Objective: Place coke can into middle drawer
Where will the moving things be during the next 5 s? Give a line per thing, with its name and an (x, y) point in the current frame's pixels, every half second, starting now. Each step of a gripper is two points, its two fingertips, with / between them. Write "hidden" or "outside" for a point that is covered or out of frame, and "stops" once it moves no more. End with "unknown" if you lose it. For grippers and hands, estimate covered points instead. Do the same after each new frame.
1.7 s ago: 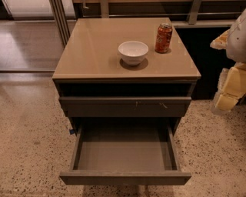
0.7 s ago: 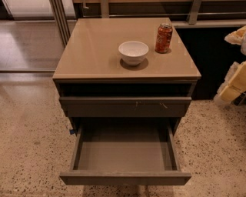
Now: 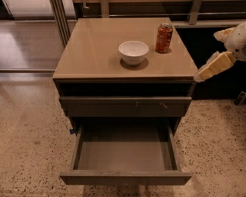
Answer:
robot gripper: (196, 78)/(214, 35) (191, 68)/(209, 30) (187, 67)/(206, 33) (182, 62)/(202, 29) (175, 55)/(194, 23) (170, 49)/(188, 18) (170, 48)/(189, 18) (168, 49)/(188, 20) (164, 50)/(183, 23) (160, 51)/(180, 24) (157, 52)/(176, 25)

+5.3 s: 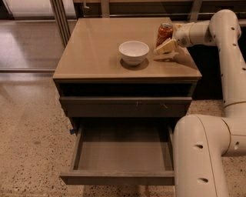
red coke can: (164, 38) (164, 38) (161, 38) (161, 39) (160, 39) (166, 41) (177, 38) (176, 43) (170, 53) (167, 55) (171, 56)
robot gripper: (155, 52)/(174, 26) (154, 51)/(171, 27) (154, 47)/(163, 32) (154, 46)/(161, 34) (154, 47)/(161, 35) (159, 48)/(166, 36) (170, 47)/(177, 34) (168, 51)/(176, 39) (162, 60)/(171, 48) (160, 62)/(169, 50) (163, 64)/(173, 52)

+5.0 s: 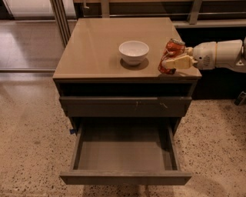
red coke can: (171, 56) (176, 63) (164, 87) (153, 107) (151, 115) (153, 120) (154, 121) (150, 130) (146, 139) (143, 143) (141, 145)
robot gripper: (163, 64)/(173, 52) (166, 72)/(177, 59) (155, 95)/(165, 83) (145, 114)/(155, 103) (143, 123)/(152, 111) (145, 127)/(154, 115) (146, 128)/(154, 116) (142, 137)/(150, 125) (139, 145)/(146, 134) (136, 149)/(143, 138) (134, 152)/(141, 140)

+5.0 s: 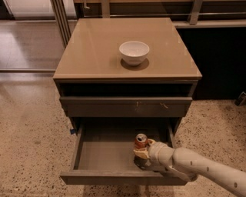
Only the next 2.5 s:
red coke can: (141, 145) (141, 147) (140, 147) (140, 147) (141, 149) (141, 152)
robot gripper: (134, 152)/(141, 140) (134, 153)/(141, 142) (134, 153)/(141, 142) (134, 153)/(141, 142) (133, 157)/(148, 139) (131, 161)/(154, 136)

